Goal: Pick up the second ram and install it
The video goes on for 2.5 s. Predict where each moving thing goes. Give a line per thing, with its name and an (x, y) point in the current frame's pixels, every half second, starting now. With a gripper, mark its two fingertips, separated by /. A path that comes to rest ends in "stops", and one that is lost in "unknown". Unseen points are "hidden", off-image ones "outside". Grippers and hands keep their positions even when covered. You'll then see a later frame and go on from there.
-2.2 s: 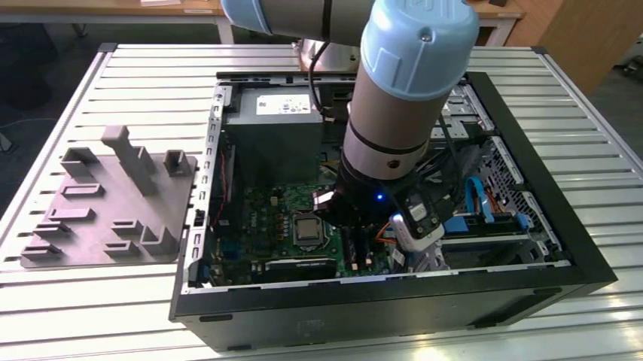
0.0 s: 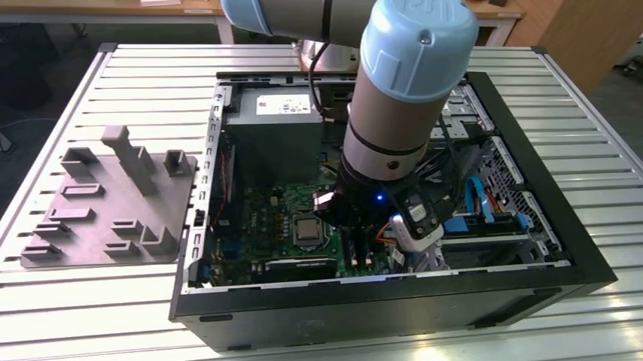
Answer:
gripper: (357, 238)/(357, 238) (358, 234)/(358, 234) (358, 232)/(358, 232) (357, 227)/(357, 227) (356, 219)/(356, 219) (356, 216)/(356, 216)

